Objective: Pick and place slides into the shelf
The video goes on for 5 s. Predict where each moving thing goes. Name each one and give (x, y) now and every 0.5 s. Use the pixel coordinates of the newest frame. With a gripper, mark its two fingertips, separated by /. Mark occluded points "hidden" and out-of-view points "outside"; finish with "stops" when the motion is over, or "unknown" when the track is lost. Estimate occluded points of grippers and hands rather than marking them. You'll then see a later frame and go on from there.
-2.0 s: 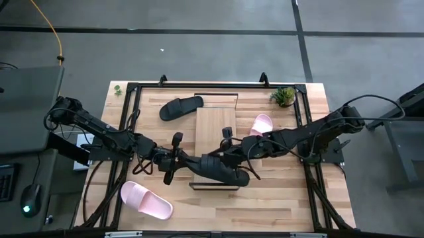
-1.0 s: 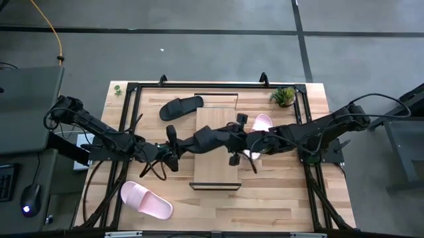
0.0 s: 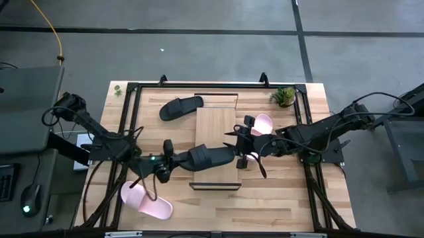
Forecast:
black slide sandal: (206, 158) (206, 160) (207, 161) (209, 167) (210, 172) (212, 176) stops
robot's left gripper: (187, 161)/(187, 162) (187, 162)/(187, 163) (190, 165)/(189, 165) (191, 173)/(191, 173) (195, 176)/(194, 176) (193, 177)/(193, 177) (195, 176)/(194, 177) (196, 177)/(196, 177) stops

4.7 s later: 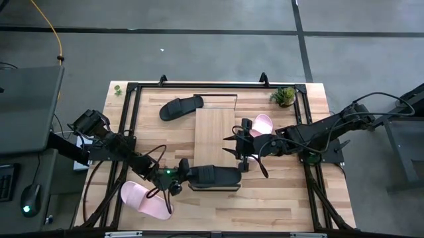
robot's left gripper: (196, 174)/(194, 177) (197, 173)/(194, 177) (193, 174)/(190, 177) (192, 172)/(190, 175) (193, 172)/(191, 175) (192, 171)/(189, 175) (189, 173)/(187, 176) (183, 170)/(181, 174) (180, 158)/(179, 164) (170, 139)/(171, 145) (162, 130)/(164, 137)

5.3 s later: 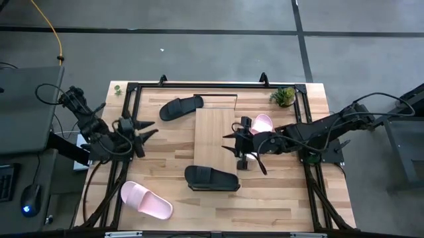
robot's left gripper: (155, 123)/(157, 129) (150, 117)/(152, 121) (150, 118)/(153, 122) (157, 125)/(159, 130) (169, 121)/(172, 125) (170, 108)/(173, 112) (169, 104)/(172, 107) (164, 107)/(168, 109) (162, 111)/(166, 112) stops

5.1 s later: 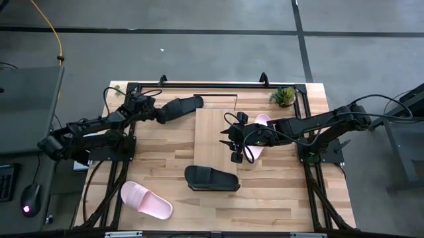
robot's left gripper: (165, 110)/(168, 112) (165, 110)/(169, 111) (165, 109)/(169, 111) (165, 109)/(169, 110) (174, 109)/(175, 111) (173, 105)/(176, 108) (177, 104)/(180, 106) (170, 111)/(173, 114) (166, 112)/(170, 115) (168, 113)/(172, 116) (172, 111)/(175, 114)

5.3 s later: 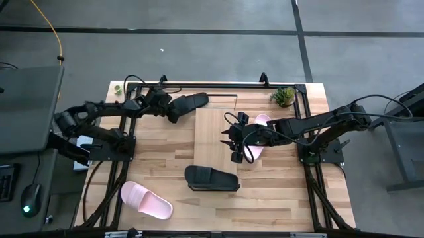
black slide sandal: (186, 104) (188, 102) (189, 100) (189, 98) (190, 96) (185, 91) (178, 87) (178, 89) (182, 96) (188, 108) (196, 121)
robot's left gripper: (176, 110)/(179, 112) (182, 107)/(185, 109) (183, 104)/(186, 105) (185, 104)/(185, 104) (186, 104)/(186, 104) (181, 100)/(181, 100) (172, 97)/(172, 97) (170, 99)/(170, 99) (173, 108)/(173, 108) (177, 119)/(177, 119) (185, 131)/(185, 131)
robot's right gripper: (220, 141)/(221, 134) (220, 141)/(221, 134) (220, 141)/(222, 134) (220, 141)/(222, 134) (218, 143)/(219, 136) (218, 131)/(220, 124) (225, 135)/(227, 127) (230, 140)/(231, 132) stops

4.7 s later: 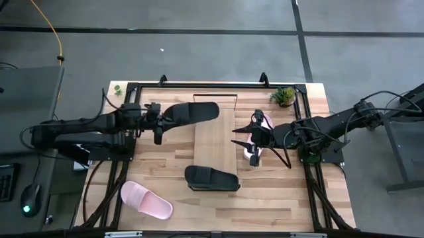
black slide sandal: (191, 113) (199, 126) (199, 130) (201, 133) (203, 137) (205, 141) (203, 144) (205, 145) (208, 148) (210, 150) (211, 151)
robot's left gripper: (180, 124)/(180, 124) (187, 135)/(187, 135) (187, 138)/(187, 138) (188, 139)/(188, 139) (192, 144)/(192, 144) (192, 149)/(192, 149) (191, 151)/(191, 152) (193, 153)/(193, 153) (195, 156)/(195, 156) (197, 157)/(197, 158) (197, 158)/(197, 158)

